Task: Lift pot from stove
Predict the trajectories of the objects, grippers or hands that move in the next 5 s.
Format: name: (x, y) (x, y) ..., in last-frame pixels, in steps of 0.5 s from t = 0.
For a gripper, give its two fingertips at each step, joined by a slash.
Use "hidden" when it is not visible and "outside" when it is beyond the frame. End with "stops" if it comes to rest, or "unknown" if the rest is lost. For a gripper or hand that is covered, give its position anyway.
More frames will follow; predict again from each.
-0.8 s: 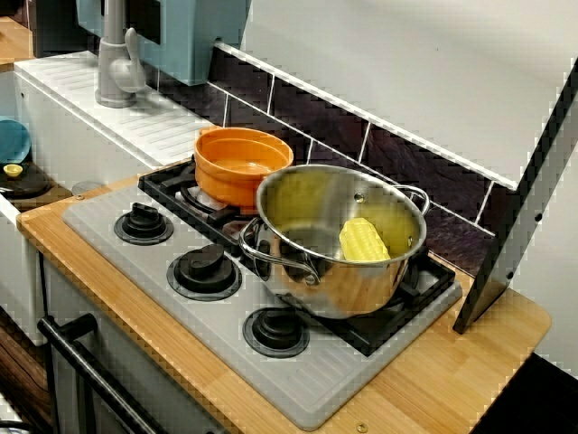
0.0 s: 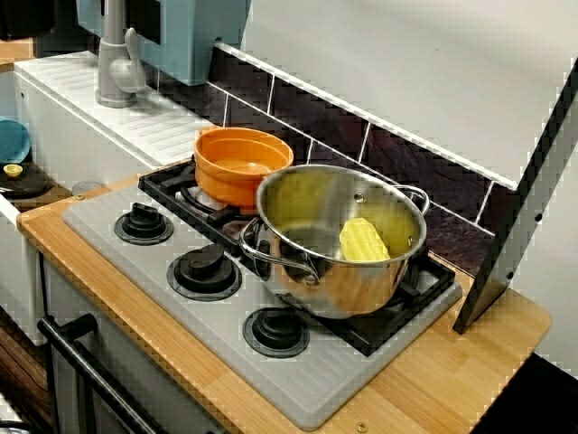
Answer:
black robot gripper: (7, 39)/(43, 29) (55, 51)/(91, 37) (102, 63)/(139, 44) (149, 75)/(186, 52) (191, 101)/(222, 73) (220, 127)/(246, 94) (218, 137)/(242, 106) (224, 151)/(247, 119) (219, 179)/(240, 144) (210, 202)/(233, 163) (210, 204)/(228, 170)

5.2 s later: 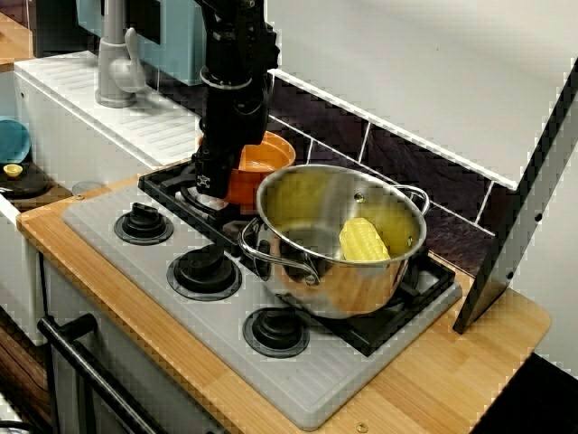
orange pot: (247, 167) (235, 164) (228, 155) (228, 136) (228, 117) (228, 98) (228, 82) (228, 66) (228, 58) stops
black robot gripper: (214, 197)/(228, 170) (212, 193)/(225, 169) (211, 183)/(223, 160) (212, 162)/(223, 139) (212, 142)/(224, 118) (212, 122)/(224, 97) (212, 104)/(224, 80) (211, 87)/(223, 63) (212, 80)/(223, 56) stops

